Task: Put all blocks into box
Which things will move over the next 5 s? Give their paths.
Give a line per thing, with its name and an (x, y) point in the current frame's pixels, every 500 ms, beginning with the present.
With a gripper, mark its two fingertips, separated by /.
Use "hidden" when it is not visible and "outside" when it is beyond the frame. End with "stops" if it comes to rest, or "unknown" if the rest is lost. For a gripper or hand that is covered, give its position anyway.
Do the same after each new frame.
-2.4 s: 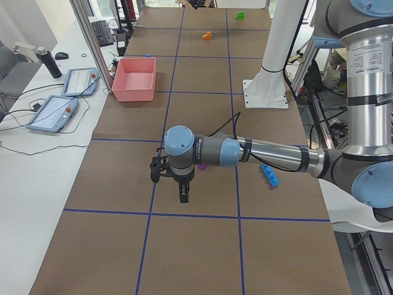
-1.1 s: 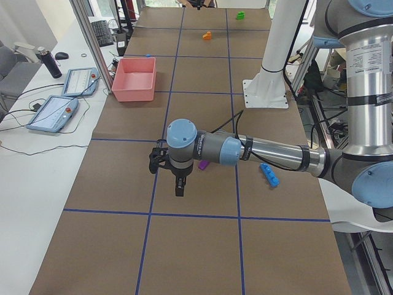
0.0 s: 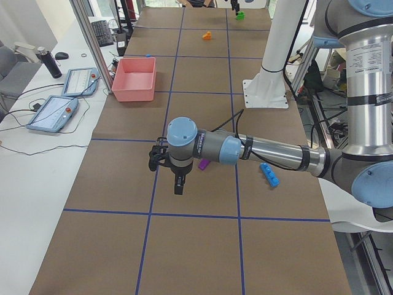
green block: (240, 15) (240, 15) (237, 15) (231, 13) (203, 12) (179, 17) (165, 33) (152, 48) (145, 61) (144, 72) (145, 77)
robot's left gripper: (179, 191)/(182, 170) (177, 189)/(181, 169) (177, 189)/(181, 168) (177, 187)/(182, 167) (181, 176)/(188, 159) (189, 161)/(200, 147) (209, 156)/(222, 146) (229, 158)/(243, 149) (237, 158)/(252, 150) (250, 164)/(265, 156) (257, 172)/(272, 165)
robot's right gripper: (237, 16)/(233, 11) (242, 18)/(239, 14) (242, 18)/(240, 16) (233, 16)/(232, 15) (204, 10)/(204, 8) (180, 19)/(181, 17) (163, 38)/(165, 36) (148, 52)/(151, 50) (142, 61)/(145, 59) (141, 66)/(145, 64) (139, 67)/(148, 62)

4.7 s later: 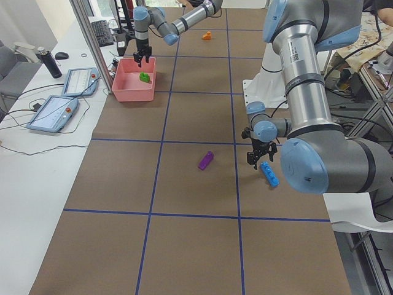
long blue block: (269, 175) (269, 173) (268, 167) (256, 154) (216, 127) (176, 100) (154, 86) (144, 82) (135, 77) (134, 78) (139, 84)
robot's left gripper: (255, 169)/(270, 161) (258, 173)/(272, 166) (263, 174)/(269, 171) (255, 152)/(260, 149) (210, 122)/(214, 119) (168, 93)/(171, 90) (144, 81)/(145, 78) (131, 72)/(132, 68) (128, 71)/(129, 67) (128, 71)/(131, 61) (140, 73)/(145, 64)
robot's right gripper: (141, 67)/(147, 64) (139, 66)/(147, 61) (138, 66)/(147, 60) (135, 57)/(143, 53) (141, 42)/(148, 38) (158, 32)/(163, 29) (182, 30)/(184, 26) (196, 32)/(197, 28) (203, 37)/(203, 32) (205, 39)/(205, 34) (207, 39)/(207, 37)

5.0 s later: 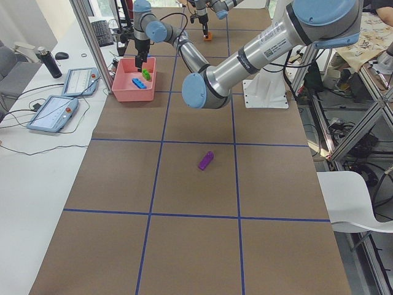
orange block: (208, 36) (195, 35) (176, 40) (153, 48) (135, 57) (133, 66) (131, 75) (130, 80) stops
purple block: (206, 160) (206, 160) (206, 160) (206, 160) (206, 160) (206, 160) (206, 160) (206, 160) (206, 160) (205, 159) (196, 141)
robot's left gripper: (140, 73)/(145, 64) (163, 112)/(175, 105) (181, 146)/(195, 137) (200, 160)/(206, 146) (209, 159)/(207, 145) (205, 161)/(197, 149) (203, 163)/(192, 152) (208, 162)/(197, 153) (211, 165)/(201, 156) (211, 165)/(204, 159) (207, 153)/(203, 149)
robot's right gripper: (207, 39)/(207, 37) (199, 39)/(199, 37) (169, 40)/(171, 38) (144, 48)/(146, 46) (133, 59)/(135, 57) (133, 64)/(137, 60) (131, 63)/(137, 57) (130, 54)/(136, 48) (135, 51)/(141, 45) (138, 50)/(143, 44) (140, 46)/(145, 40)

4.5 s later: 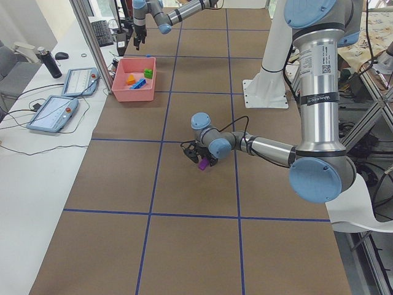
purple block: (206, 160) (196, 143) (186, 124) (168, 103) (154, 92) (141, 82) (128, 72) (136, 81) (141, 87) stops
small blue block: (148, 56) (148, 56) (148, 56) (148, 56) hidden hidden hidden hidden (134, 64) (136, 67) (139, 73)
robot's left gripper: (211, 165)/(203, 159) (207, 154)/(203, 151) (189, 127)/(185, 123) (171, 106)/(168, 102) (154, 92)/(151, 88) (136, 79)/(134, 75) (130, 76)/(128, 72) (133, 78)/(130, 71) (130, 75)/(127, 63) (127, 90)/(127, 76) (131, 123)/(137, 108)
robot's right gripper: (138, 50)/(143, 44) (140, 46)/(145, 40) (143, 51)/(148, 45) (147, 60)/(151, 54) (149, 63)/(152, 58) (148, 62)/(148, 59) (141, 57)/(142, 55) (131, 53)/(132, 50) (134, 63)/(136, 60) (135, 68)/(138, 64) (144, 54)/(149, 49)

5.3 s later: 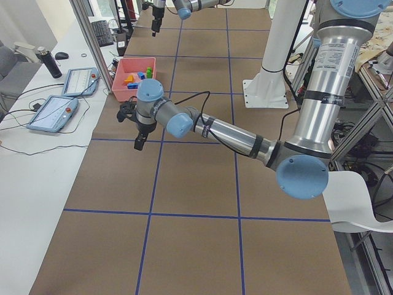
robot's left gripper: (140, 149)/(148, 133) (153, 185)/(163, 167) (163, 195)/(169, 174) (167, 201)/(172, 180) (172, 206)/(176, 184) (169, 202)/(174, 181) (166, 201)/(172, 180) (166, 199)/(172, 179) stops
robot's right gripper: (154, 37)/(158, 33) (178, 16)/(179, 13) (196, 10)/(195, 6) (197, 2)/outside (197, 1)/outside (197, 3)/outside (197, 4)/outside (196, 4)/outside (195, 4)/outside stops

